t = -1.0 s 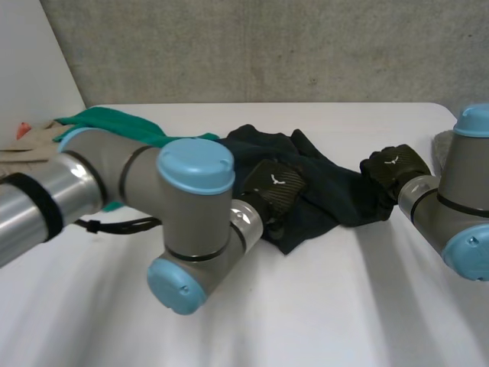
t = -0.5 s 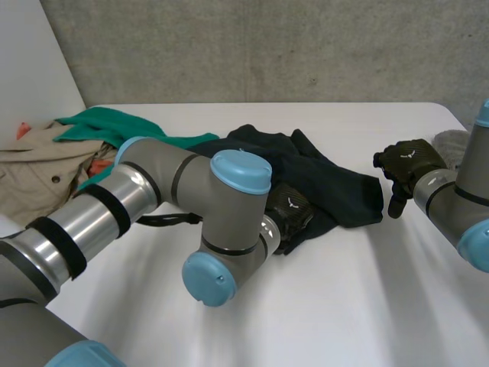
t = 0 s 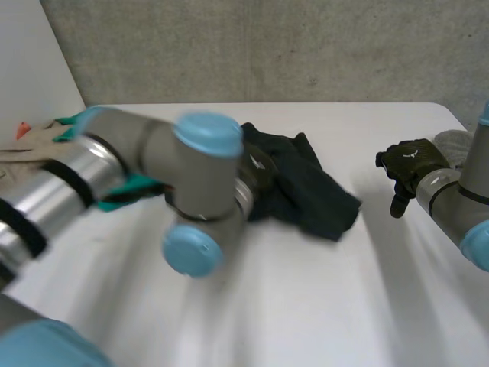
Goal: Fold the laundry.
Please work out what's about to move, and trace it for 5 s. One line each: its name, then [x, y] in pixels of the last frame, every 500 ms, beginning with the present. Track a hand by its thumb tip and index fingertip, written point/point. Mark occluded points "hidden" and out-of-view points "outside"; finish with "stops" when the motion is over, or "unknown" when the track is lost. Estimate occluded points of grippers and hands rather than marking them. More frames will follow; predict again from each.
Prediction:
dark navy shorts: [267, 177] [182, 84] [261, 204] [277, 228] [284, 214] [284, 209] [277, 215] [271, 221] [271, 223] [267, 222] [254, 174]
left robot hand: [264, 205]/[275, 180] outside [305, 104]/[345, 3] [249, 252]/[281, 180] [230, 267]/[251, 226] [232, 208]/[248, 176] [228, 174]/[241, 142] [220, 168]/[235, 129] [200, 274]/[231, 206] [208, 295]/[230, 258] [143, 169]/[168, 136]
right robot hand: [397, 214]/[378, 163] [395, 205]/[380, 152] [400, 205]/[381, 152] [388, 273]/[342, 230] [373, 261]/[334, 225] [361, 201]/[340, 165] [350, 150]/[336, 116] [347, 133]/[336, 96] [381, 247]/[348, 192] [371, 266]/[349, 231] [406, 166]/[386, 136]

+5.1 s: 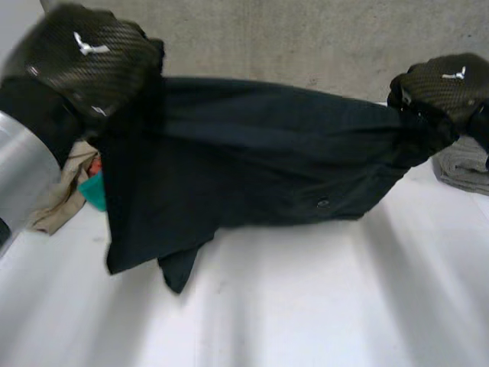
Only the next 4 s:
dark navy shorts: [251, 162] [260, 194] [270, 225] [280, 257] [280, 254] [278, 253] [273, 248] [268, 241] [267, 232]
left robot hand: [126, 138]/[153, 103] [136, 204]/[164, 168] [145, 271]/[176, 232] [155, 338]/[187, 297] [197, 223]/[221, 191] [198, 209]/[217, 187] [171, 215]/[187, 184] [173, 249]/[198, 198] [189, 307]/[220, 256]
right robot hand: [416, 141]/[395, 111] [413, 197]/[388, 166] [410, 252]/[381, 220] [407, 307]/[374, 275] [392, 290]/[367, 257] [390, 285]/[365, 251] [385, 276]/[357, 241] [385, 250]/[360, 216] [392, 229]/[377, 196]

